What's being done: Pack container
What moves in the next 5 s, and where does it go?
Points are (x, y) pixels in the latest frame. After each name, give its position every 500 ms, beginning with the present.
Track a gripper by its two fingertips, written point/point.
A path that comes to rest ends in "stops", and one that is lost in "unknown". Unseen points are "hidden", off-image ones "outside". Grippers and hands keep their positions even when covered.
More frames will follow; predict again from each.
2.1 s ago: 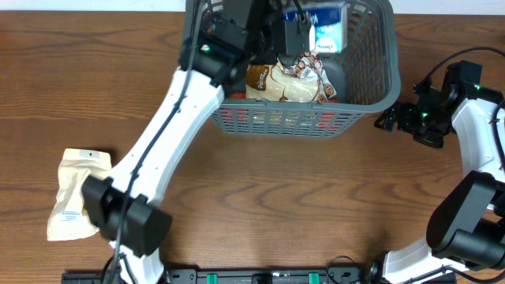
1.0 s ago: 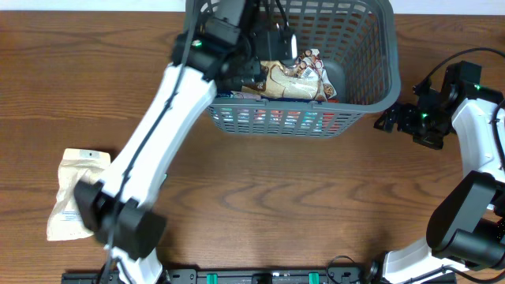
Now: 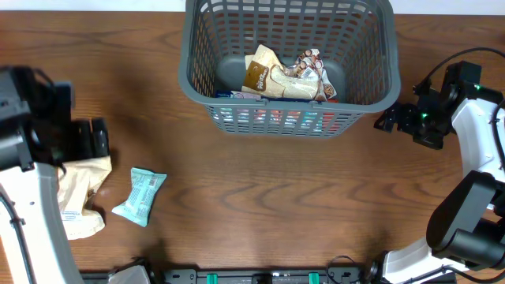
plain beige pouch: (78, 194) (78, 194) (78, 194) (78, 194) (83, 194) (89, 192) (84, 186) (77, 80) (140, 25) (245, 29) (254, 49)
robot's left gripper: (49, 147)/(101, 142) (53, 197)/(97, 178) (48, 196)/(93, 187) (54, 192)/(97, 192) (69, 201)/(108, 202) (86, 199)/(90, 199) (83, 187)/(84, 187) (73, 86)/(74, 86) outside (235, 14)/(235, 15) (239, 56)/(240, 57)

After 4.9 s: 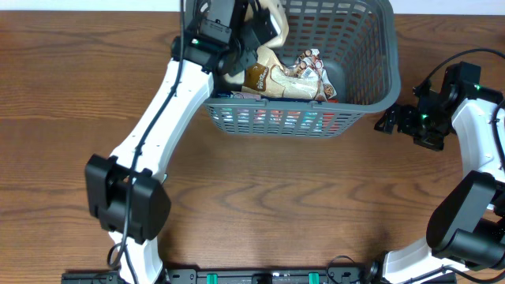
plain beige pouch: (254, 43) (256, 74) stops
robot's left gripper: (241, 45)/(241, 45) (228, 55)/(245, 89) (201, 1)/(230, 44) (38, 82)/(100, 94) (90, 152)/(133, 158) (117, 178)/(155, 189) (123, 184)/(159, 195) (124, 185)/(157, 194) (127, 189)/(158, 197) (136, 184)/(154, 185) (139, 185)/(146, 185)

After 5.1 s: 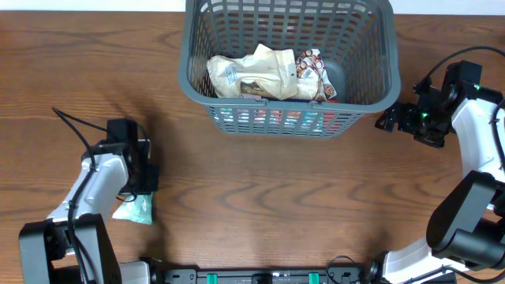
teal packet: (137, 195) (117, 116) hidden hidden hidden hidden (340, 72) stops
robot's left gripper: (139, 186)/(145, 186) (114, 97)/(121, 97) outside (282, 4)/(285, 11) (312, 52)/(313, 58) (316, 47)/(319, 79) (266, 2)/(288, 41) outside (40, 58)/(103, 50) (91, 136)/(141, 132) (101, 149)/(150, 149)
robot's right gripper: (378, 125)/(412, 137) (378, 125)/(412, 137) (378, 125)/(412, 137) (378, 125)/(412, 137) (378, 125)/(412, 137) (378, 125)/(412, 137) (387, 110)/(422, 121) (443, 36)/(493, 44) (440, 50)/(502, 51) (365, 156)/(411, 155) (360, 179)/(405, 178)

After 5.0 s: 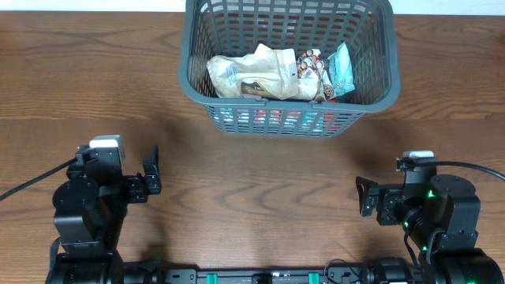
robot's left gripper: (101, 149)/(150, 149) (101, 149)/(151, 149) (101, 149)/(151, 149) (101, 150)/(151, 149) (101, 150)/(151, 149) (101, 150)/(151, 149) (101, 150)/(151, 149) (101, 150)/(151, 149) (97, 163)/(148, 162) (103, 151)/(152, 150) (111, 157)/(156, 155)
robot's right gripper: (360, 179)/(405, 178) (360, 179)/(405, 178) (363, 177)/(409, 176) (361, 161)/(406, 160) (356, 157)/(399, 157) (352, 163)/(395, 160) stops

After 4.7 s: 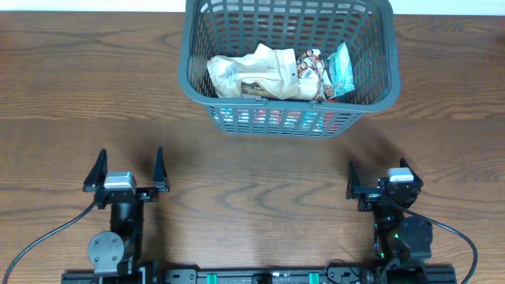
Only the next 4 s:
robot's left gripper: (106, 150)/(154, 149) (115, 161)/(159, 159) stops

